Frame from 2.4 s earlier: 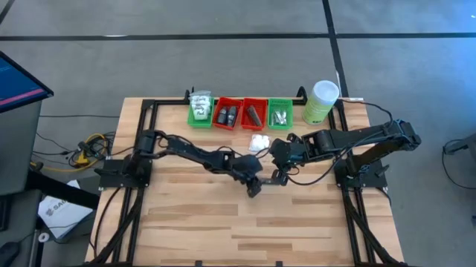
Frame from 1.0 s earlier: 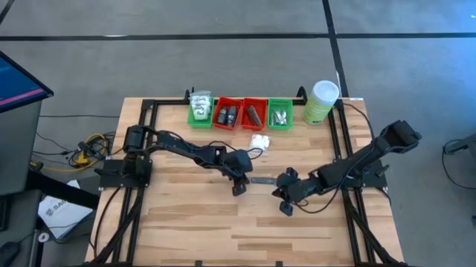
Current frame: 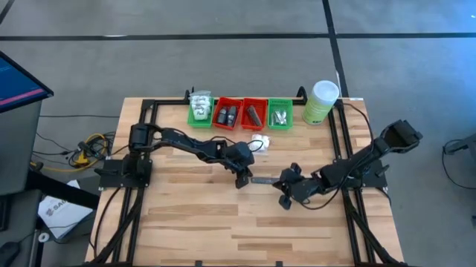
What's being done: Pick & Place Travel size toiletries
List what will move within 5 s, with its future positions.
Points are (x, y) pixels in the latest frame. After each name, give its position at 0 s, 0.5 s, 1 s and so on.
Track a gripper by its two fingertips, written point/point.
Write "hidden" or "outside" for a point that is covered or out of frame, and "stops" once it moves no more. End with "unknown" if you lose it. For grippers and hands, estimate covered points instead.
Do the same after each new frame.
dark gray toiletry tube: (265, 180) (266, 181) (263, 179) (253, 182) stops
robot's left gripper: (252, 176)/(252, 176) (258, 178)/(258, 178) (250, 181)/(250, 181) (243, 180)/(243, 180) (241, 180)/(241, 180) (241, 177)/(241, 177) (241, 181)/(242, 181) (239, 178)/(239, 178) (241, 181)/(241, 181) stops
robot's right gripper: (273, 186)/(273, 186) (274, 185)/(274, 185) (274, 184)/(274, 184) (270, 187)/(270, 187) (265, 180)/(266, 174) (265, 186)/(266, 177) (265, 186)/(266, 176) (265, 184)/(265, 175) (265, 184)/(265, 175) (261, 188)/(261, 178) (261, 187)/(262, 177)

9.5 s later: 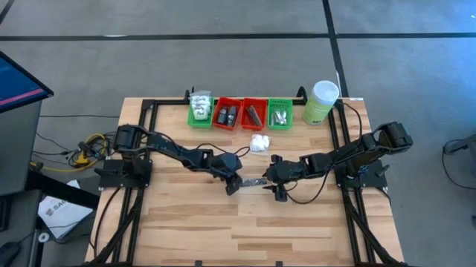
dark gray toiletry tube: (253, 182) (253, 182) (251, 182) (250, 183) (249, 183) (249, 183) (248, 182) (248, 181) (251, 172) (256, 151) (262, 130)
robot's left gripper: (242, 180)/(242, 180) (240, 180)/(240, 181) (234, 181)/(234, 181) (234, 181)/(234, 181) (234, 181)/(234, 181) (235, 182)/(235, 182) (235, 183)/(235, 183) (234, 185)/(234, 185) (234, 182)/(234, 182) (238, 154)/(238, 154) (230, 130)/(230, 130)
robot's right gripper: (262, 188)/(262, 178) (262, 187)/(262, 177) (262, 187)/(262, 177) (263, 190)/(260, 180) (256, 187)/(253, 177) (257, 187)/(254, 178) (256, 181)/(254, 172) (254, 178)/(252, 172) (254, 176)/(254, 175) (249, 170)/(249, 169) (253, 135)/(253, 135)

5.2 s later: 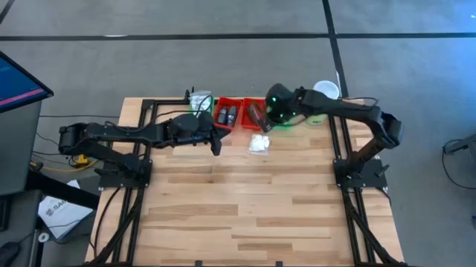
dark gray toiletry tube: (264, 122) (259, 119) (255, 117) stops
robot's left gripper: (230, 131)/(230, 131) (231, 133)/(231, 134) (232, 139)/(232, 139) stops
robot's right gripper: (265, 122)/(265, 122) (264, 115)/(264, 115) (264, 117)/(265, 117) (262, 117)/(262, 117) (258, 117)/(261, 115) (252, 109)/(257, 106) (249, 113)/(252, 110) (258, 133)/(259, 132) (271, 150)/(272, 150) (271, 153)/(276, 153) (258, 154)/(265, 156)

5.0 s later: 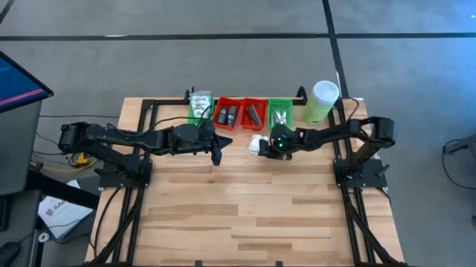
clear bag of cotton balls: (259, 144) (258, 145) (258, 147) (256, 146) (250, 136) (243, 127) (237, 128) (237, 125) (237, 125) (239, 128) (242, 131)
robot's left gripper: (232, 140)/(232, 140) (232, 141)/(232, 141) (232, 141)/(232, 141) (230, 145)/(230, 145) (227, 154)/(227, 155) (228, 133)/(231, 143) (225, 126)/(229, 137) (223, 122)/(223, 136) (228, 119)/(228, 133) (238, 120)/(237, 133) (238, 128)/(238, 130)
robot's right gripper: (258, 154)/(265, 156) (256, 156)/(261, 158) (259, 155)/(260, 155) (256, 163)/(256, 163) (263, 148)/(263, 148) (258, 124)/(258, 124) (243, 128)/(243, 128) (243, 125)/(243, 125) (243, 124)/(243, 124) (243, 124)/(243, 124) (243, 118)/(243, 118)

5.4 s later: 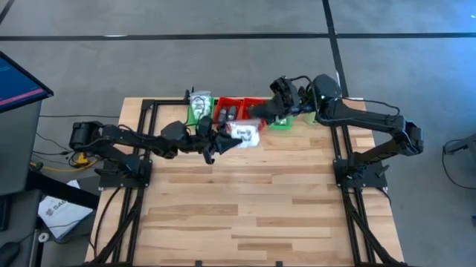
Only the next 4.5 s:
clear bag of cotton balls: (244, 133) (246, 154) (248, 158) (248, 159) (247, 160) (247, 160) (243, 139) (242, 113) (230, 99) (223, 91)
robot's left gripper: (242, 139)/(242, 140) (243, 162)/(243, 162) (243, 162)/(243, 162) (243, 163)/(243, 163) (243, 163)/(243, 163) (243, 162)/(243, 163) (241, 145)/(239, 150) (236, 129)/(237, 133) (228, 135)/(231, 136) (210, 132)/(210, 132)
robot's right gripper: (252, 109)/(248, 113) (262, 136)/(261, 136) (252, 147)/(253, 145) (249, 150)/(249, 150) (251, 153)/(251, 152) (251, 154)/(251, 154) (249, 139)/(249, 139) (251, 102)/(251, 102) (234, 90)/(234, 90) (226, 91)/(226, 91)

